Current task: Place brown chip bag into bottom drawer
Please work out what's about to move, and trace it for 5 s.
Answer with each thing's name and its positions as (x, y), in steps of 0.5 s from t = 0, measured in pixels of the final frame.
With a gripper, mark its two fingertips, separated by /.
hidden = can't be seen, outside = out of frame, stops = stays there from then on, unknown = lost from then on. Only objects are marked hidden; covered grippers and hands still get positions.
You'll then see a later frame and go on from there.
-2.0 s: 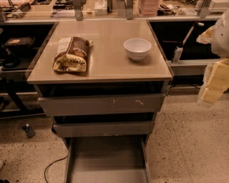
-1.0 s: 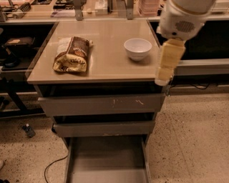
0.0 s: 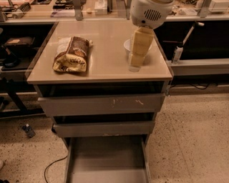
robot gripper: (134, 69)/(134, 21) (109, 56)/(111, 12) (93, 53)/(98, 11) (83, 53)/(88, 13) (72, 54)/(79, 16) (62, 58)/(70, 20) (52, 61)/(62, 24) (52, 66)/(62, 32) (62, 67)/(70, 36) (67, 67)/(75, 40) (70, 66)/(75, 49)

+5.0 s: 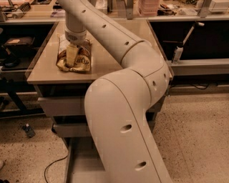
brown chip bag: (74, 54) (74, 54) (74, 54) (74, 53) (75, 51) (77, 55) (78, 65) (80, 72) (83, 79) (83, 91) (81, 100)
robot gripper: (70, 66)/(75, 49) (71, 64)/(74, 55) (71, 63)/(74, 57) (71, 63)/(73, 57) (72, 58)/(75, 53) (74, 59)/(77, 55) (74, 69)/(77, 64) (76, 77)/(79, 71) (77, 84)/(81, 78) (77, 96)/(82, 89) (76, 103)/(81, 96)

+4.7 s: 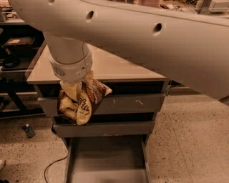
brown chip bag: (82, 100) (81, 101) (83, 117) (88, 140) (93, 163) (96, 162) (99, 161) (103, 160) (102, 162) stops
robot gripper: (76, 102)/(81, 95) (76, 103)/(80, 96) (80, 118)/(84, 112) (86, 140)/(91, 134) (93, 162)/(97, 157) (96, 160)/(99, 156) (98, 159)/(102, 155) (102, 159)/(105, 156) (101, 161)/(105, 159) (101, 162)/(105, 160) (101, 162)/(105, 160)

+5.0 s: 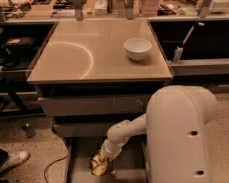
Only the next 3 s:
brown chip bag: (102, 163) (106, 162) (109, 160) (110, 164) (109, 165) stops
robot gripper: (101, 162)/(105, 160) (104, 160)/(108, 159) (107, 159)/(111, 158) (107, 162)/(111, 162) (106, 163)/(112, 165) (103, 163)/(112, 168) (101, 164)/(113, 172)

